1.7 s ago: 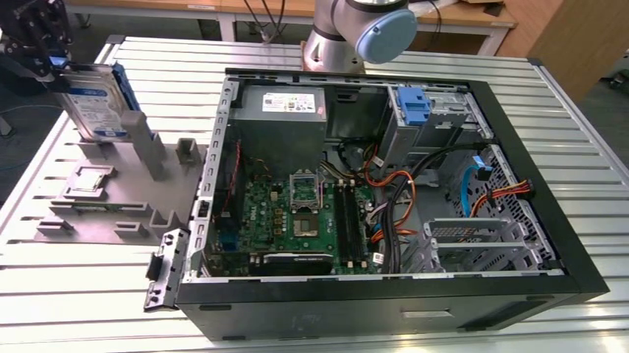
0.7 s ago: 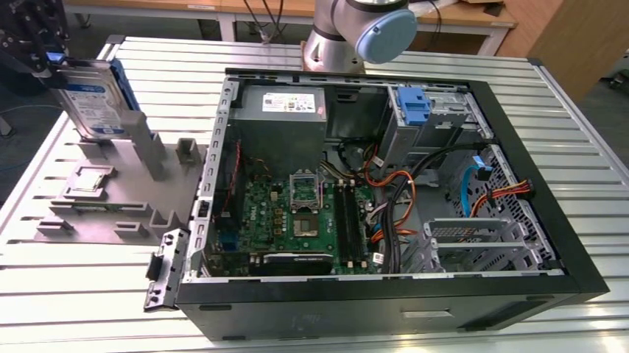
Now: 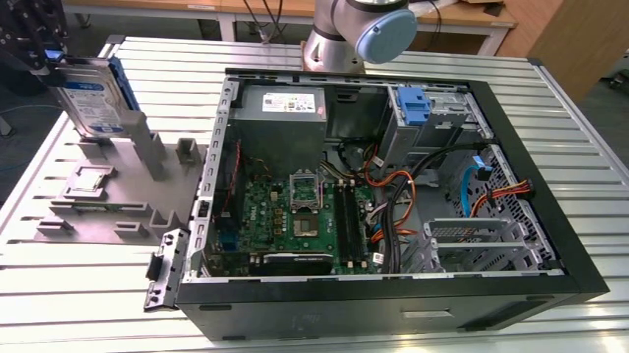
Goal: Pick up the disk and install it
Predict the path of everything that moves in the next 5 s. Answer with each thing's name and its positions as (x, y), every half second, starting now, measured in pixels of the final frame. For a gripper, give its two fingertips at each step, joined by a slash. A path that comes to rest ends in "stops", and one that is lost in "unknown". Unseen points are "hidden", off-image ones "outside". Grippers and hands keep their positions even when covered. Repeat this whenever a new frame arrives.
hard drive in blue caddy: (93, 98) (93, 97) (92, 96) (92, 95) (92, 94) (91, 93) (90, 91) (89, 90) (88, 88) stops
gripper: (66, 75)/(57, 86) (65, 73)/(56, 85) (65, 73)/(56, 84) (64, 72)/(55, 83) (64, 71)/(55, 82) (64, 71)/(55, 82) (63, 70)/(54, 82) (62, 68)/(53, 79) (60, 65)/(51, 77) (59, 62)/(49, 74) (57, 60)/(47, 71)

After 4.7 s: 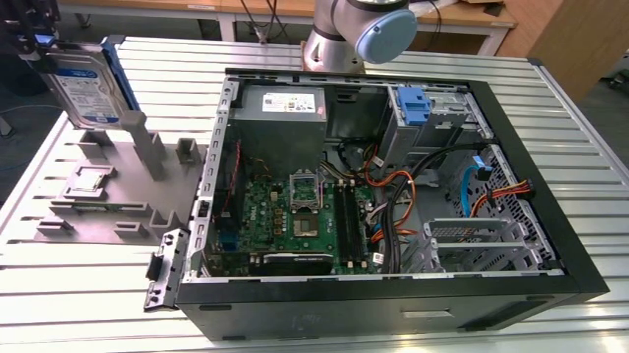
hard drive in blue caddy: (86, 85) (86, 84) (85, 83) (84, 81) (82, 77) (80, 74) (78, 71) (78, 69) (77, 68) (76, 66) (74, 63)
gripper: (58, 61)/(48, 73) (57, 59)/(47, 70) (56, 59)/(47, 70) (55, 56)/(45, 68) (53, 53)/(43, 64) (51, 49)/(40, 60) (48, 45)/(38, 57) (47, 44)/(37, 55) (47, 43)/(36, 54) (46, 41)/(35, 52) (44, 38)/(33, 49)

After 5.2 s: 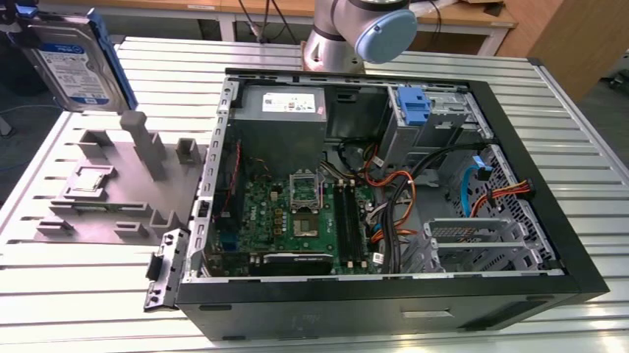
hard drive in blue caddy: (73, 62) (70, 57) (67, 53) (65, 50) (65, 49) (65, 49) (64, 48) (63, 46) (62, 44) (60, 41) (58, 37)
gripper: (43, 37)/(32, 48) (39, 31)/(28, 42) (36, 25)/(24, 36) (34, 22)/(22, 33) (33, 21)/(21, 32) (33, 21)/(21, 32) (33, 20)/(21, 31) (32, 19)/(20, 30) (29, 15)/(17, 25) (27, 11)/(15, 22) (24, 6)/(11, 17)

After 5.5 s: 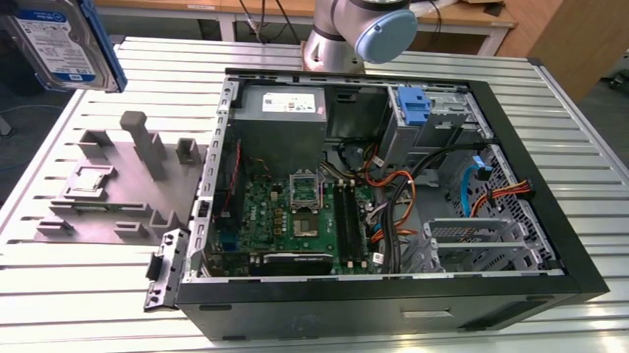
hard drive in blue caddy: (56, 34) (55, 36) (55, 36) (54, 36) (52, 33) (50, 29) (49, 26) (49, 24) (46, 18) (42, 10) (41, 10)
gripper: (21, 4)/(8, 15) (19, 5)/(6, 16) (19, 5)/(6, 16) (19, 5)/(6, 16) (18, 5)/(5, 15) outside outside outside outside outside outside

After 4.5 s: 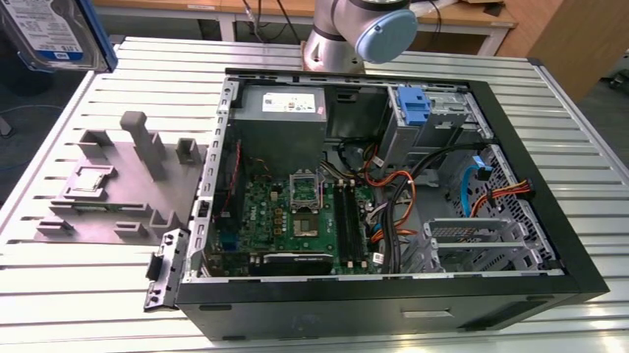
hard drive in blue caddy: (42, 10) (41, 10) (41, 11) (43, 13) (44, 14) (46, 16) (48, 17) stops

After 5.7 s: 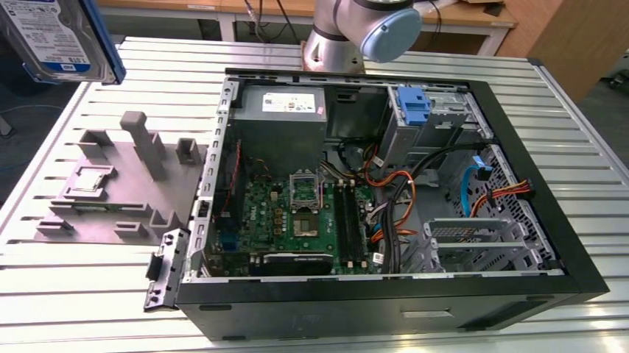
hard drive in blue caddy: (48, 22) (56, 22) (62, 22) (66, 22) (65, 24) (64, 26) (69, 26) (74, 26) (78, 26) (79, 25) (78, 21)
gripper: outside outside outside outside outside outside/(6, 0) outside/(13, 1) outside/(23, 1) outside/(26, 2) outside/(26, 1) outside

